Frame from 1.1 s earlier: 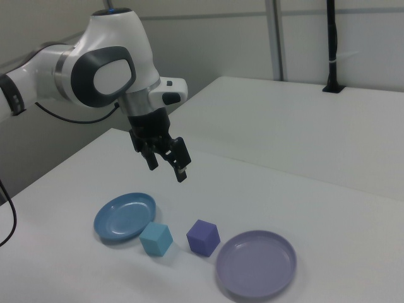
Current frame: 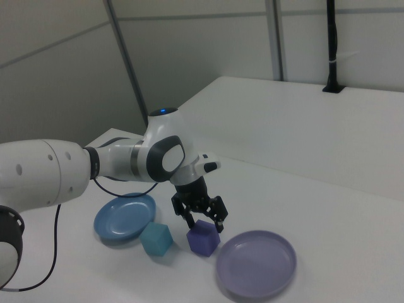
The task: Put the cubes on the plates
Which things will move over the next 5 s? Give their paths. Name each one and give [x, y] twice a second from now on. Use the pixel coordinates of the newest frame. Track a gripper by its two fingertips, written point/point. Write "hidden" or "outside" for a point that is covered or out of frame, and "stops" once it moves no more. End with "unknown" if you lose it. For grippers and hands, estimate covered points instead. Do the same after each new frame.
purple cube: [203, 238] [202, 237] [209, 238] [247, 245] [256, 249] [258, 251] stops
light blue cube: [156, 239] [156, 239] [156, 239] [156, 239] [156, 239] [156, 239] [156, 239] [150, 228] [144, 217] [138, 206] [132, 212]
gripper: [220, 231]/[194, 228] [216, 238]/[192, 235] [209, 233]/[193, 230] [254, 243]/[237, 237] [267, 256]/[246, 247] [236, 234]/[210, 224] [177, 229]/[151, 222] [164, 239]/[139, 234] [166, 241]/[150, 238] [145, 208]/[130, 204] [128, 219]/[115, 216]

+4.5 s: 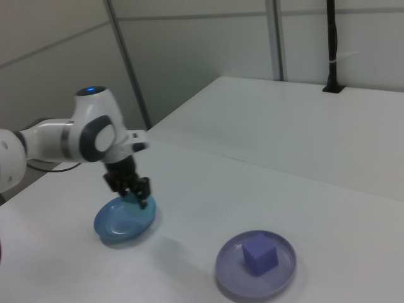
light blue cube: [138, 206] [132, 212] [127, 218] stops
gripper: [145, 208]/[130, 204] [128, 219]/[115, 216] [129, 207]/[110, 202] [131, 182]/[113, 174] [169, 186]/[147, 173] [168, 196]/[145, 185] [174, 194]/[150, 182] [180, 195]/[156, 182] stops

